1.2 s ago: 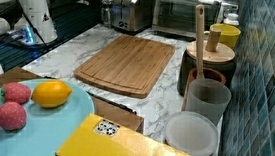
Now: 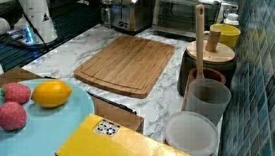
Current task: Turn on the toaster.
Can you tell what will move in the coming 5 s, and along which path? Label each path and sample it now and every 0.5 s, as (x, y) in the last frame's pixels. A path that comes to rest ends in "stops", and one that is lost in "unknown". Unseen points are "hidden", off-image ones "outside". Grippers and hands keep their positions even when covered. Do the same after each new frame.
black toaster lever: (120, 6) (120, 6) (120, 6) (120, 6) (120, 6) (120, 6) (120, 6) (120, 6) (120, 6) (120, 11) (120, 14)

